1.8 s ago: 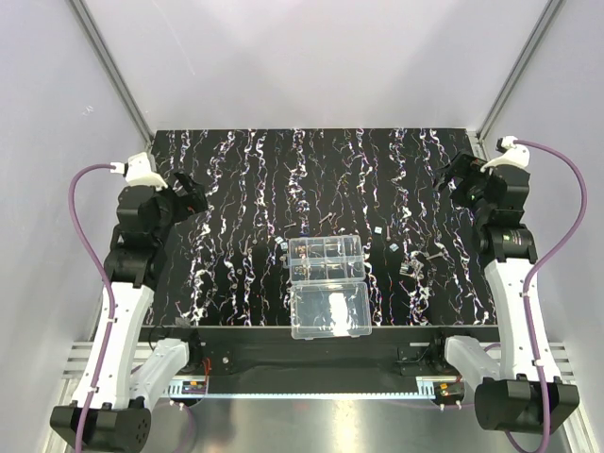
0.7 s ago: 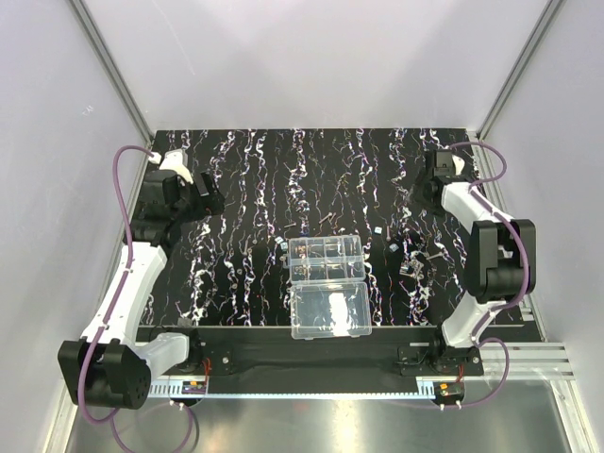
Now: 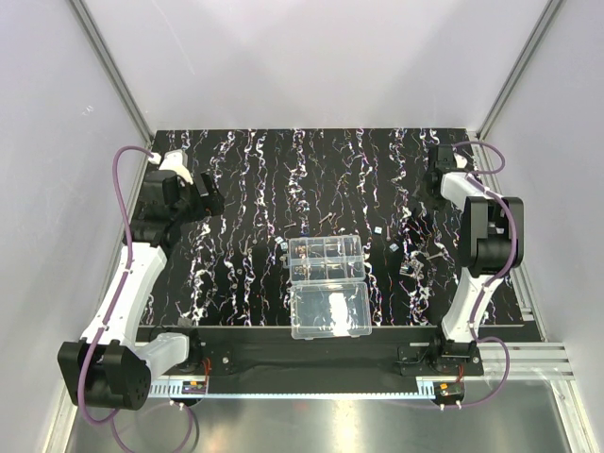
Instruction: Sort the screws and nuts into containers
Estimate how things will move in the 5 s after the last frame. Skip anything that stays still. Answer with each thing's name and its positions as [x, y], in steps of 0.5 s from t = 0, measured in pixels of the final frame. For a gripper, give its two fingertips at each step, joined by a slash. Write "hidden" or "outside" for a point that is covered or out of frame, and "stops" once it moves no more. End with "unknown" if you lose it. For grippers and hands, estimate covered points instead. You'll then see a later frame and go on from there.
short dark screw: [420, 211] [420, 211] [420, 211] [392, 215] [356, 221] [320, 227] [314, 242] [314, 249] stops
robot's right gripper: [420, 199]/[433, 206] [419, 206]/[426, 211] [423, 210]/[423, 210] [410, 205]/[410, 205] [335, 211]/[335, 211] [319, 228]/[319, 228] [313, 242]/[319, 242] [323, 213]/[341, 213] [400, 225]/[416, 232] [392, 220]/[404, 225] [391, 218]/[399, 221]

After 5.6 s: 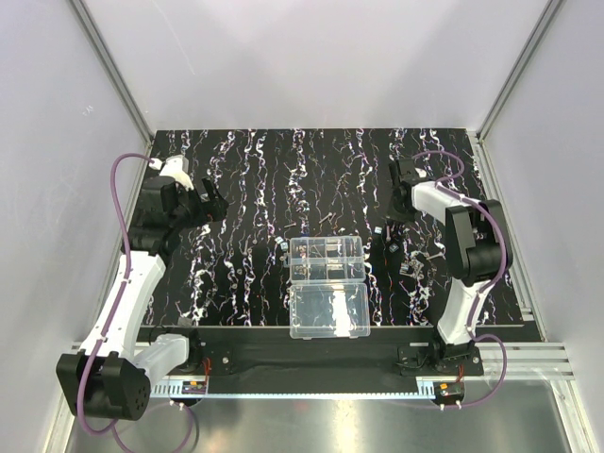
short dark screw: [393, 223] [372, 208] [333, 231] [316, 246] [316, 249] [316, 249] [316, 249] [316, 249] [316, 249] [316, 249] hidden
long silver screw: [246, 246] [246, 246] [246, 246] [246, 246] [246, 246] [246, 246] [246, 246] [246, 246] [246, 246] [280, 244] [315, 266]
robot's left gripper: [196, 210]/[226, 204] [196, 210]/[226, 204] [197, 210]/[228, 204] [198, 210]/[228, 204] [204, 210]/[234, 206] [218, 224]/[244, 220] [232, 238]/[250, 236] [237, 245]/[249, 243] [242, 243]/[242, 243] [283, 229]/[283, 229] [321, 257]/[322, 257]
robot's right gripper: [396, 221]/[396, 221] [360, 204]/[360, 204] [322, 235]/[322, 235] [309, 243]/[321, 242] [325, 200]/[346, 202] [369, 193]/[400, 201] [381, 193]/[413, 202] [386, 195]/[417, 204] [387, 194]/[418, 204] [391, 200]/[421, 212] [387, 206]/[417, 218]

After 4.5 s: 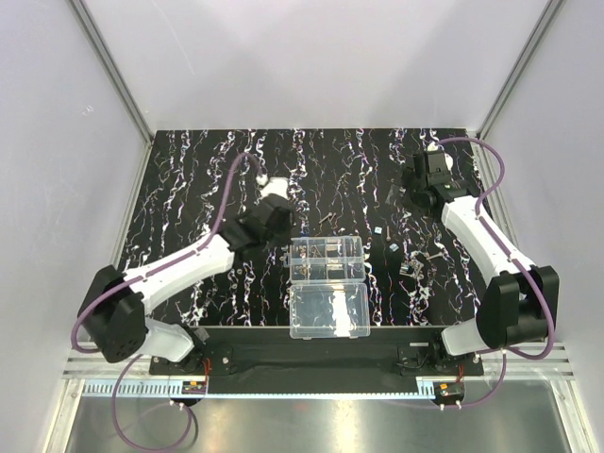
long silver screw: [283, 243] [318, 268] [318, 268] [318, 267] [318, 267] [318, 267] [318, 267] [318, 267] hidden hidden [318, 267]
long silver screw: [326, 218] hidden hidden [326, 218] hidden hidden [325, 218] hidden hidden hidden [318, 267]
robot's left gripper: [287, 231]/[287, 231] [323, 258]/[323, 258] [317, 257]/[325, 259] [294, 201]/[315, 204] [319, 211]/[332, 218] [317, 217]/[328, 223] [325, 215]/[325, 216] [317, 204]/[317, 204] [321, 264]/[321, 264] [316, 264]/[324, 268] [274, 220]/[299, 223]
robot's right gripper: [390, 200]/[420, 213] [387, 206]/[417, 218] [387, 206]/[416, 218] [387, 206]/[416, 217] [386, 202]/[416, 214] [386, 201]/[416, 213] [386, 201]/[416, 213] [383, 202]/[412, 214] [382, 203]/[411, 214] [380, 203]/[408, 214] [364, 199]/[392, 209]

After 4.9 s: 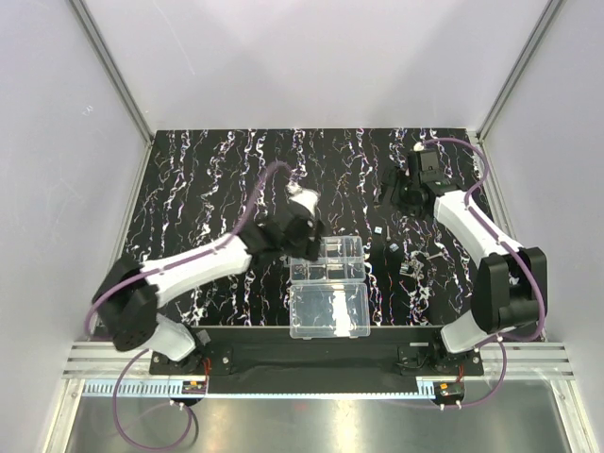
short silver screw: hidden [290, 226] hidden hidden hidden hidden hidden hidden [318, 250] stops
robot's left gripper: [294, 240]/[318, 248] [263, 222]/[284, 223] [280, 216]/[293, 220] [283, 223]/[293, 227] [290, 222]/[291, 222] [288, 213]/[288, 213] [326, 240]/[326, 240] [318, 250]/[318, 250] [313, 233]/[329, 239] [330, 215]/[344, 223] [326, 218]/[339, 224]
robot's right gripper: [373, 200]/[401, 211] [339, 201]/[362, 206] [347, 200]/[375, 204] [378, 180]/[410, 188] [382, 182]/[414, 190] [393, 188]/[424, 200] [394, 201]/[424, 214] [392, 204]/[421, 217] [384, 205]/[412, 218] [391, 203]/[420, 216] [397, 199]/[427, 213]

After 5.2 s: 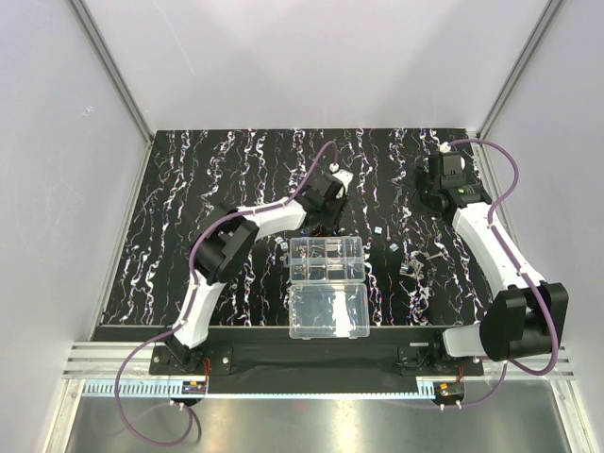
long silver screw: [388, 233] [388, 233] [388, 233] [388, 233] [388, 233] [388, 233] [388, 233] [388, 233] [388, 233] [385, 234] [330, 238]
robot's left gripper: [328, 215]/[338, 220] [335, 215]/[335, 215] [325, 215]/[325, 215] [321, 233]/[321, 233] [315, 241]/[320, 243] [290, 219]/[317, 224] [250, 211]/[281, 210] [247, 216]/[278, 215] [243, 219]/[274, 218] [237, 220]/[268, 217] [218, 223]/[250, 217]
robot's right gripper: [397, 199]/[427, 213] [398, 199]/[428, 212] [399, 199]/[429, 213] [395, 208]/[424, 221] [393, 213]/[422, 226] [392, 220]/[420, 234] [395, 227]/[420, 239] [386, 226]/[402, 231] [389, 228]/[394, 229] [388, 227]/[388, 227] [326, 229]/[326, 229]

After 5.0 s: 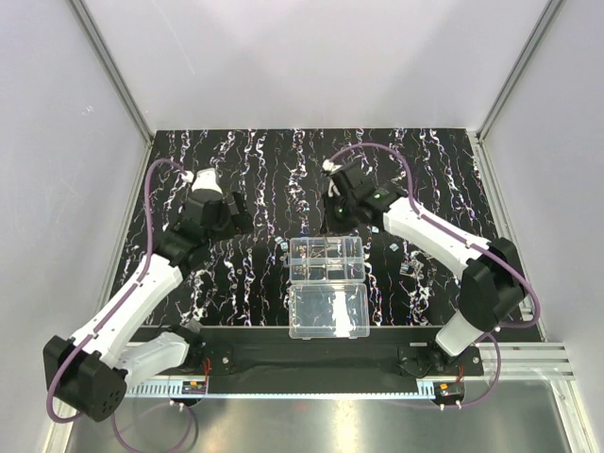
long silver screw: [326, 238] [324, 268] [322, 271] stops
long silver screw: hidden hidden hidden [434, 256] [434, 256] [434, 256] [433, 247] [400, 239] [333, 245] [317, 265] [319, 274]
robot's left gripper: [217, 224]/[249, 217] [209, 225]/[242, 217] [208, 228]/[240, 220] [206, 220]/[239, 214] [205, 220]/[238, 213] [204, 220]/[235, 213] stops
robot's right gripper: [323, 231]/[323, 231] [320, 262]/[320, 262] [311, 260]/[323, 258] [391, 210]/[417, 222] [439, 243]/[457, 262] [435, 248]/[447, 260] [440, 254]/[440, 254] [401, 218]/[401, 218] [323, 247]/[323, 247] [316, 261]/[316, 261] [310, 264]/[328, 260]

